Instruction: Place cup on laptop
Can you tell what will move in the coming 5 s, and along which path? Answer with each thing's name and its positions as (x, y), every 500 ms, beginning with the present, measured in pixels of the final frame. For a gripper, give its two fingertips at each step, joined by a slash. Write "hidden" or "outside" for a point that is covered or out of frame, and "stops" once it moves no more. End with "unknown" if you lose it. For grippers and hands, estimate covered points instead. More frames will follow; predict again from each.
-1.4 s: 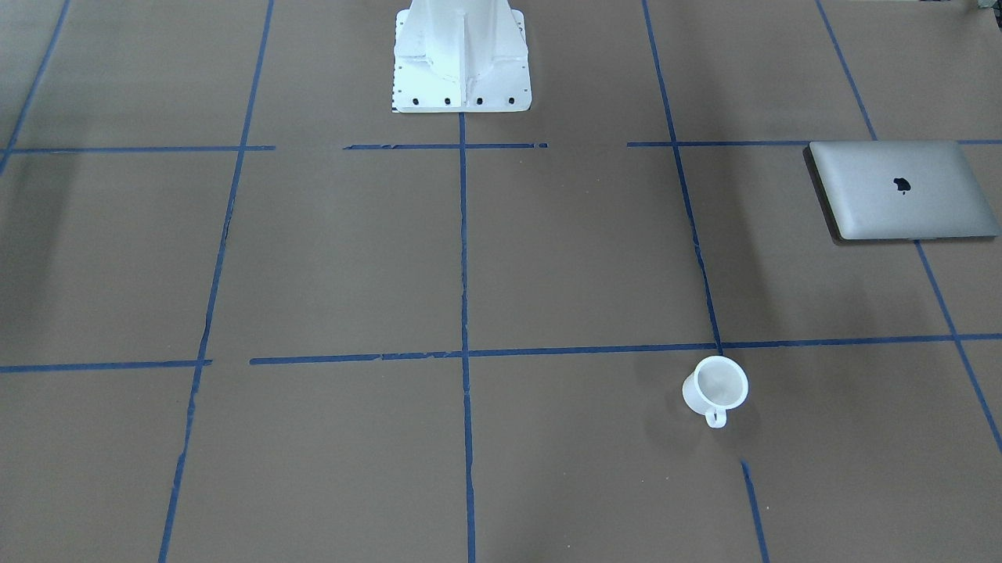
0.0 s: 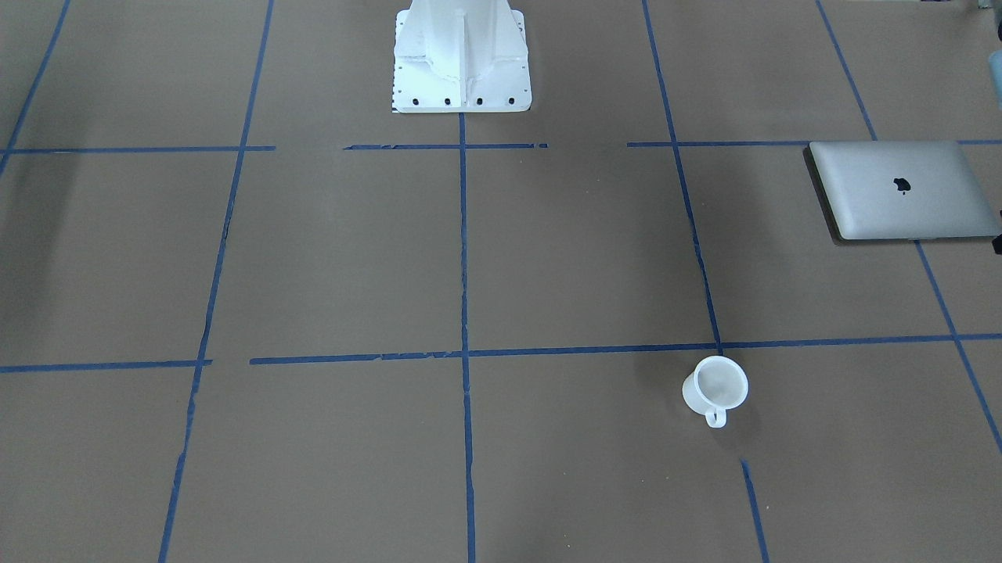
white cup with handle: (716, 388) (716, 388) (716, 388) (716, 388) (716, 388) (744, 380) (779, 371) (816, 360) (894, 280) (965, 205) (955, 191)
robot's left gripper: outside/(996, 250) (931, 343)/(863, 331) (835, 408)/(769, 403) (773, 425)/(712, 421) (749, 412)/(691, 408) (731, 409)/(693, 406) (741, 420)/(731, 419) (828, 396)/(817, 396) (958, 315)/(947, 314) (979, 235)/(969, 235) (975, 203)/(966, 203)

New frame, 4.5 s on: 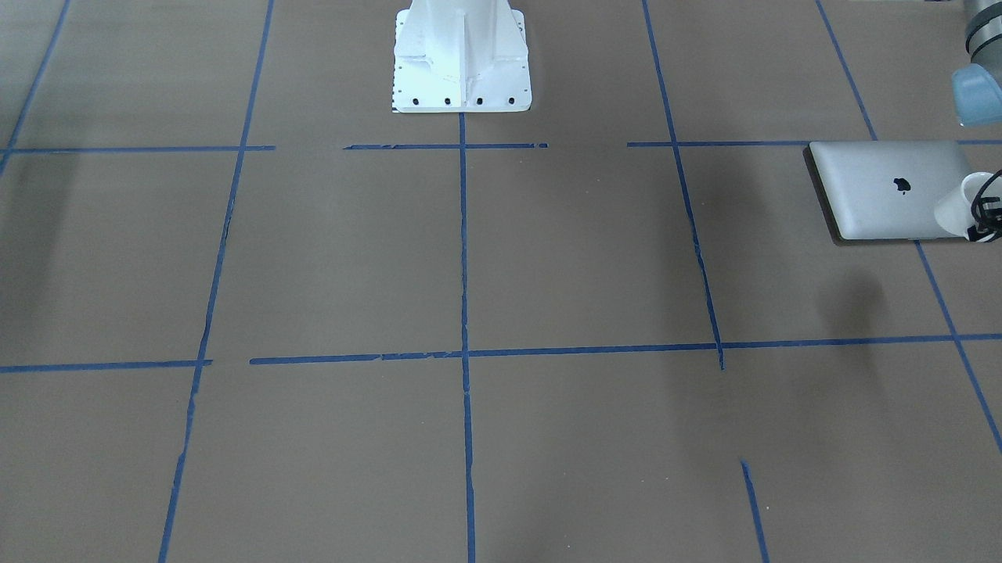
white cup with handle: (966, 206) (956, 192) (946, 178) (932, 173) (921, 175) stops
robot's left gripper: (979, 240)/(970, 240) (975, 204)/(966, 204) (957, 199)/(949, 200) (939, 200)/(931, 200) (927, 199)/(915, 199) (960, 198)/(913, 195) outside outside stops

